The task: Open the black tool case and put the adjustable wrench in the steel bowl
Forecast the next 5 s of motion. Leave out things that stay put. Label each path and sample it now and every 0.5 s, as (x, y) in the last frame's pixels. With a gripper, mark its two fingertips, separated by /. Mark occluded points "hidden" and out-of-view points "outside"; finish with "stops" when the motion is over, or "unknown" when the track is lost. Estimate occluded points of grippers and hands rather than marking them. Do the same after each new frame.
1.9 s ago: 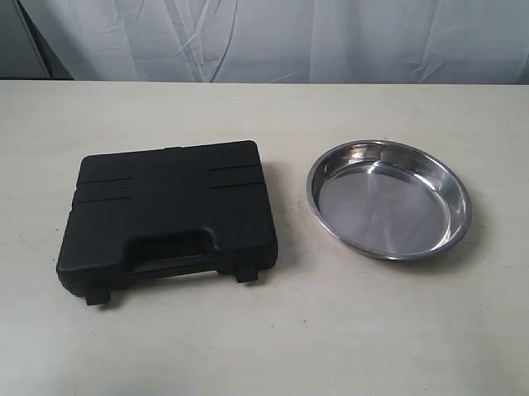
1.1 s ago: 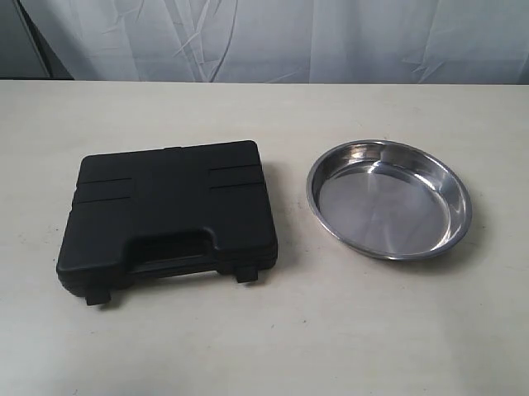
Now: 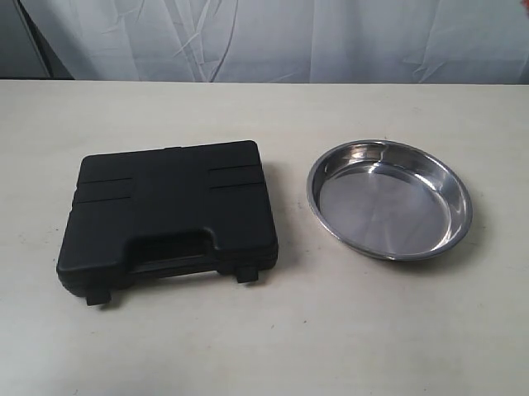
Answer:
robot's right gripper: outside (254, 151)/(262, 112) (178, 265)/(175, 222) (167, 294)/(164, 253) (162, 284)/(158, 243) (163, 286)/(159, 245) (166, 291)/(162, 252) (164, 279)/(163, 265) (163, 278)/(162, 263) (163, 268)/(162, 253) (159, 255)/(158, 240)

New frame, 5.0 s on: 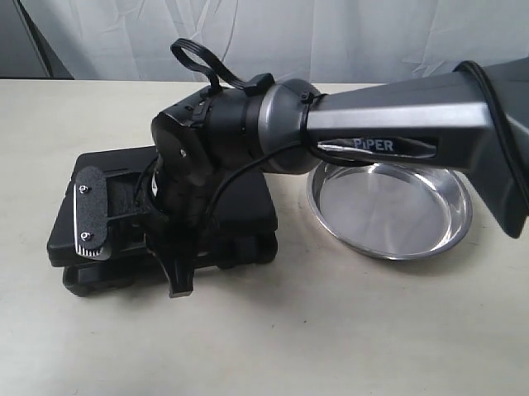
black tool case: (165, 213) (163, 210) (161, 207) (159, 205) stops
robot's left gripper: outside outside outside outside outside outside outside outside outside (29, 284)/(29, 283) (63, 296)/(63, 296)
robot's right gripper: (159, 255)/(158, 240) (158, 246)/(157, 231) (157, 242)/(155, 227) (153, 238)/(152, 223) (152, 237)/(151, 221) (150, 234)/(149, 219) stops

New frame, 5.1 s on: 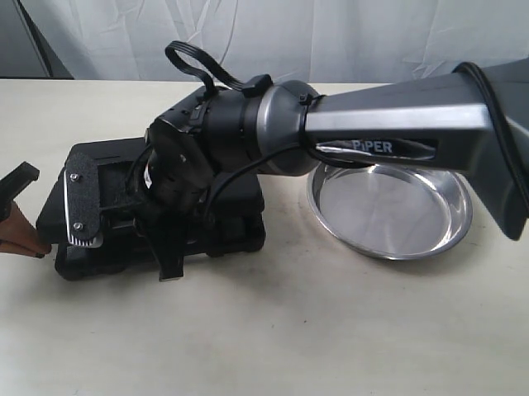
black tool case: (156, 202) (157, 200) (157, 200) (159, 198) (161, 196) (162, 194) (163, 188) (164, 180) (164, 174) (161, 157) (159, 128)
robot's left gripper: (67, 295)/(67, 295) (76, 283)/(76, 283) (76, 282)/(77, 282) (81, 273)/(82, 273) (82, 272)/(82, 271) stops
robot's right gripper: (148, 232)/(147, 217) (148, 230)/(147, 214) (148, 229)/(146, 214) (148, 213)/(146, 191) (169, 241)/(169, 241) (156, 236)/(156, 236) (141, 214)/(141, 214) (149, 185)/(149, 185) (140, 162)/(140, 162) (140, 102)/(140, 102) (156, 60)/(156, 59)

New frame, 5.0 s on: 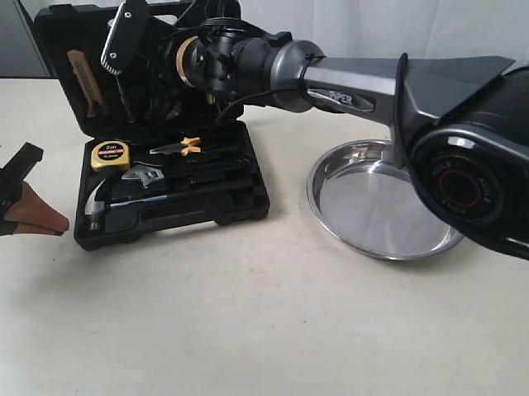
black tool case: (159, 128) (169, 153) stops
robot's left gripper: (84, 268)/(84, 268) (82, 268)/(82, 268) (88, 236)/(88, 236) (26, 169)/(26, 169) outside (37, 212)/(38, 212) outside outside outside outside outside
robot's right gripper: (156, 60)/(156, 59) (193, 57)/(193, 57) (219, 55)/(219, 54) (279, 68)/(279, 68) (372, 134)/(372, 134) (366, 158)/(366, 158) (247, 60)/(247, 60) (184, 132)/(184, 132) (185, 66)/(185, 66) (152, 133)/(152, 133) (134, 135)/(134, 135)

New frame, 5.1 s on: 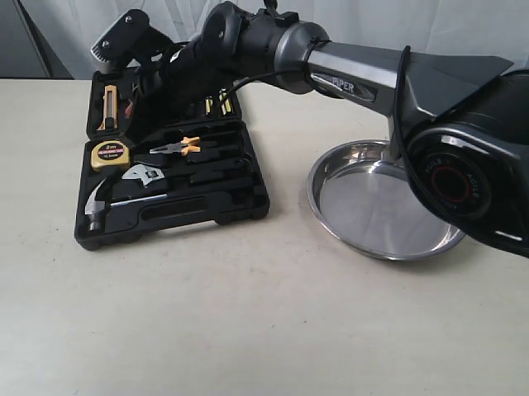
robot's right gripper: (134, 117)/(134, 117) (185, 104)/(185, 104) (219, 146)/(219, 146) (131, 124)/(131, 124) (161, 134)/(161, 134) (176, 176)/(192, 150) (176, 175)/(181, 144) (177, 177)/(181, 146) (179, 187)/(182, 156) (176, 186)/(180, 156) (177, 175)/(178, 171)

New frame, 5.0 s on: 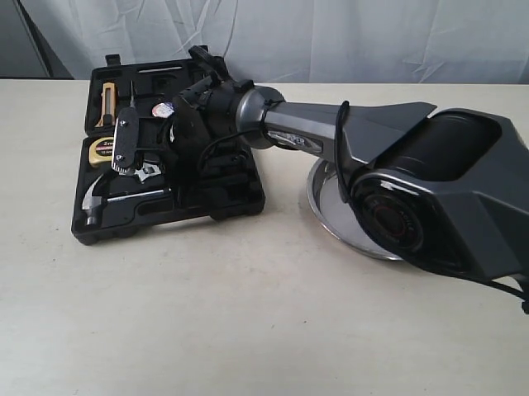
black tool case: (166, 148) (167, 148) (173, 145) (179, 142) (176, 148) (172, 153) (172, 153) (168, 148) stops
adjustable wrench with black handle: (178, 165) (178, 165) (186, 162) (193, 161) (188, 166) (184, 170) (184, 170) (180, 165) (178, 163) stops
robot's right gripper: (177, 175)/(178, 171) (178, 186)/(181, 162) (189, 181)/(188, 157) (197, 178)/(192, 155) (181, 194)/(175, 171) (180, 185)/(174, 162) (181, 186)/(176, 162) (176, 179)/(175, 172) (173, 175)/(172, 168) (172, 171)/(171, 165) (170, 168)/(169, 163)

